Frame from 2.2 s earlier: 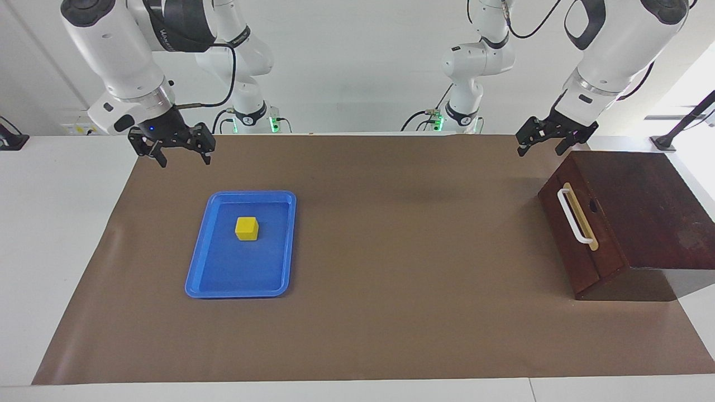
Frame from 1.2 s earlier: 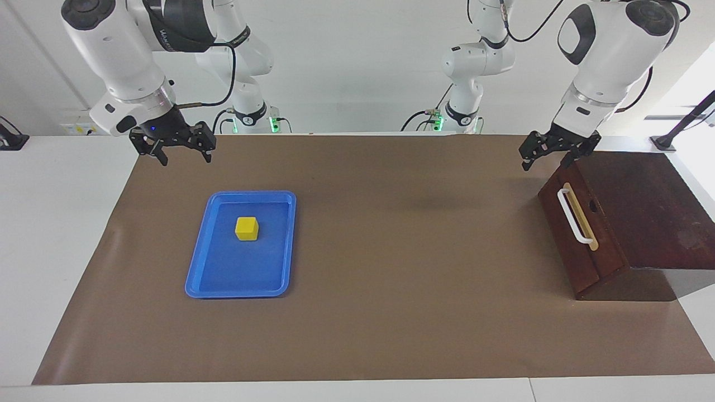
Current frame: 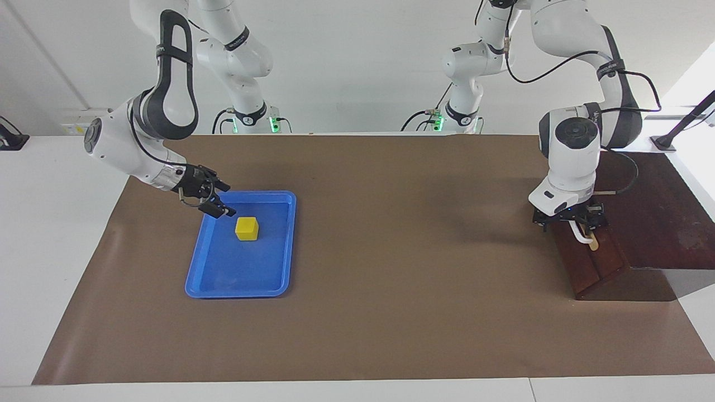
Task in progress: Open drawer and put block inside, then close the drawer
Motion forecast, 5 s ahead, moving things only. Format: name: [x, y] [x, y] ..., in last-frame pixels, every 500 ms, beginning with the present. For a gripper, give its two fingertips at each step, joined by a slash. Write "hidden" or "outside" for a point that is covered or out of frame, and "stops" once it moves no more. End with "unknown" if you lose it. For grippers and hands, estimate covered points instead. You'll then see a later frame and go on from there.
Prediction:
yellow block: [247, 228] [247, 228] [247, 228] [248, 228] [248, 228] [248, 227] [248, 227] [249, 228] [309, 215] [366, 203] [380, 200]
wooden drawer with white handle: [621, 220] [596, 220] [577, 219] [562, 219] stops
robot's left gripper: [548, 229]/[586, 231] [517, 235]/[553, 232] [476, 231]/[510, 226] [473, 200]/[508, 191] [457, 196]/[476, 174] [459, 209]/[465, 184] [455, 208]/[457, 182] [454, 208]/[456, 182] [456, 207]/[453, 180] [437, 227]/[426, 199] [403, 222]/[391, 196]
robot's right gripper: [229, 191]/[234, 213] [231, 202]/[232, 227] [235, 207]/[236, 232] [234, 211]/[235, 236] [241, 215]/[245, 239] [242, 215]/[246, 239] [245, 221]/[248, 235] [246, 221]/[249, 236] [308, 208]/[310, 226] [362, 195]/[365, 212] [375, 192]/[379, 209]

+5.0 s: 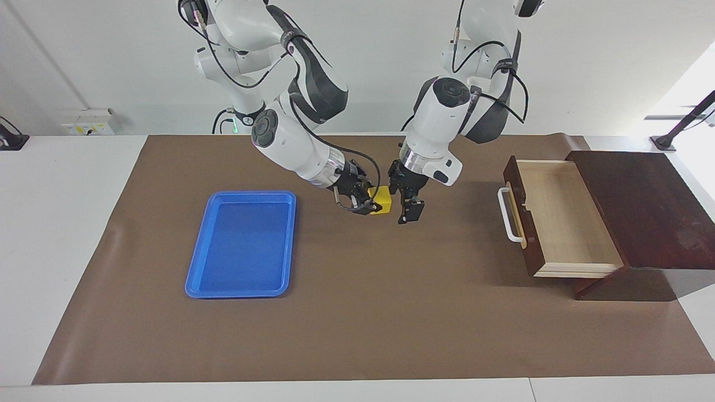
yellow block: [380, 200] [379, 200] [379, 200] [384, 201] [428, 204] [545, 202] [560, 203] [550, 207] [549, 211] [558, 210] hidden
wooden drawer with white handle: [562, 219] [562, 219] [562, 219] [562, 219] [562, 219] [562, 219] [562, 219] [562, 219] [562, 219] [570, 219] [595, 219]
robot's left gripper: [403, 222]/[392, 196] [394, 218]/[382, 192] [388, 214]/[382, 198] [388, 214]/[382, 198] [439, 221]/[432, 204] [559, 216]/[550, 199] [568, 219]/[560, 202] [566, 219]/[555, 194] [503, 221]/[499, 193] [525, 223]/[520, 195] [570, 220]/[562, 193]
robot's right gripper: [375, 192]/[379, 209] [375, 192]/[379, 209] [374, 192]/[378, 209] [374, 192]/[378, 209] [361, 186]/[365, 216] [296, 177]/[310, 201] [221, 171]/[252, 178] [177, 155]/[217, 155] [163, 147]/[204, 142] [161, 153]/[202, 148] [159, 153]/[200, 149]

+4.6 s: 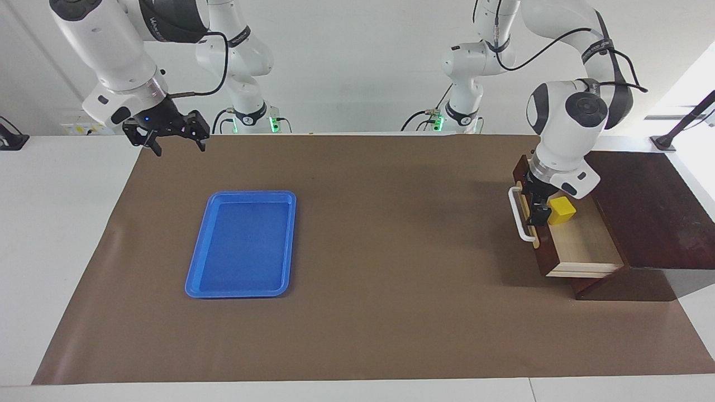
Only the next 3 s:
wooden drawer with white handle: [573, 219] [601, 220] [619, 220] stops
robot's left gripper: [532, 223]/[527, 195] [573, 220]/[565, 192] [585, 219]/[579, 192] [565, 212]/[570, 186] [517, 177]/[546, 163] [513, 164]/[546, 157] [510, 157]/[544, 152]

